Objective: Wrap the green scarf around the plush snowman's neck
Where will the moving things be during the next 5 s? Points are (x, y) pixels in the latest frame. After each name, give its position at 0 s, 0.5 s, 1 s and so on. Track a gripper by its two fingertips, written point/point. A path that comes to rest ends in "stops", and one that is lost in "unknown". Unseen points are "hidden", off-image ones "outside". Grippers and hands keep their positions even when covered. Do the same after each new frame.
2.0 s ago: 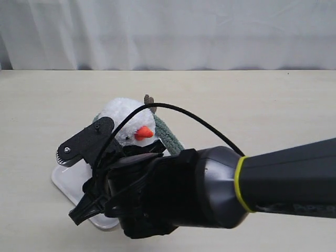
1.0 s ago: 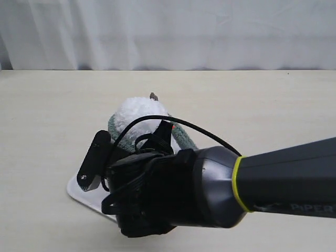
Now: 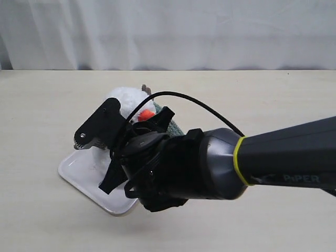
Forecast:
robot's right gripper: (131, 143)/(133, 141) (143, 153)/(159, 132) (165, 176)/(180, 153) (211, 193)/(226, 173) (193, 150)/(212, 138) (160, 143)/(178, 131) (165, 140)/(167, 139) (177, 122)/(179, 121) (204, 67)/(207, 66) outside outside

